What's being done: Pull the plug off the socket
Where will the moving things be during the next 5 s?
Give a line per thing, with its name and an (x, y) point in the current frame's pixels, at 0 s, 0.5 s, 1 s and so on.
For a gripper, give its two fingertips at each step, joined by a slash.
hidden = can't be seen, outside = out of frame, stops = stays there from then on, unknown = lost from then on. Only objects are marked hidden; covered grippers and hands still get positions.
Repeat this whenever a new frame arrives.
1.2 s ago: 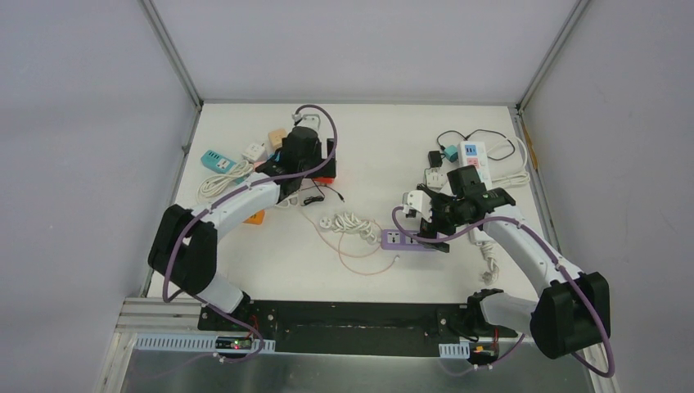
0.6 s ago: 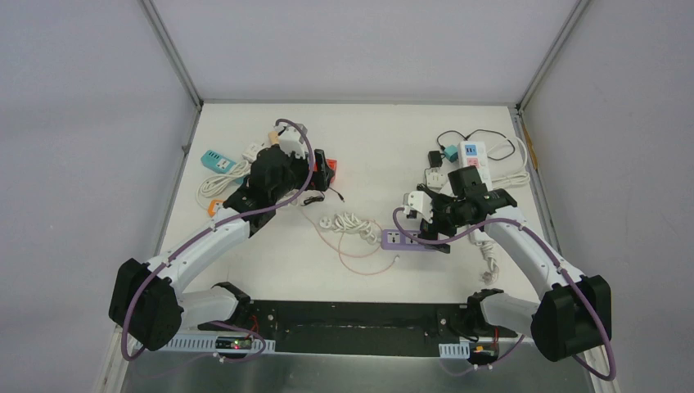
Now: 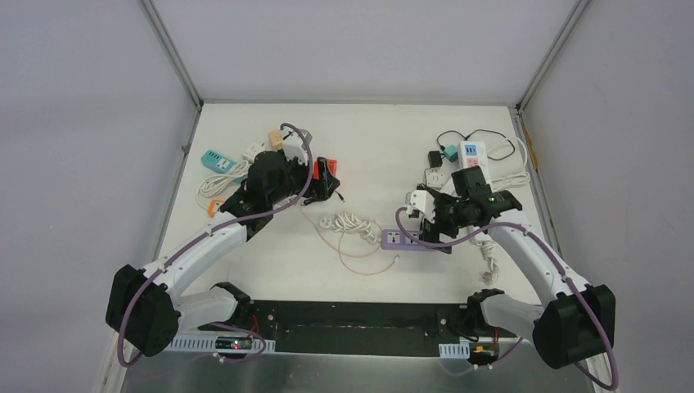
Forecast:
robot's left gripper: (319, 168)/(342, 177) (316, 172)/(341, 182) (307, 168)/(335, 182) (290, 156)/(320, 172) (289, 161)/(318, 178) (290, 167)/(319, 183) (289, 167)/(319, 183) (285, 166)/(315, 182) (283, 167)/(313, 184) stops
robot's right gripper: (426, 246)/(429, 214) (425, 236)/(432, 206) (438, 209)/(457, 183) (449, 171)/(480, 151) (444, 176)/(474, 157) (441, 169)/(470, 155) (448, 160)/(479, 151) (455, 152)/(486, 146) (466, 149)/(496, 147) stops

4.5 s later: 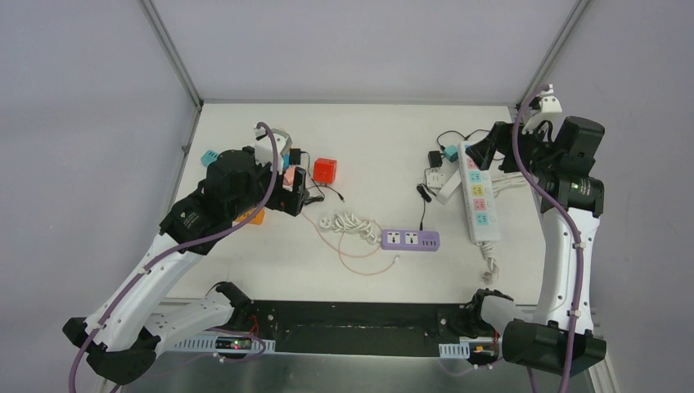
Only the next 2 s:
robot's left gripper: (284, 170)/(314, 187) (281, 170)/(311, 186) (279, 169)/(310, 185) (266, 166)/(298, 178) (264, 163)/(297, 173)

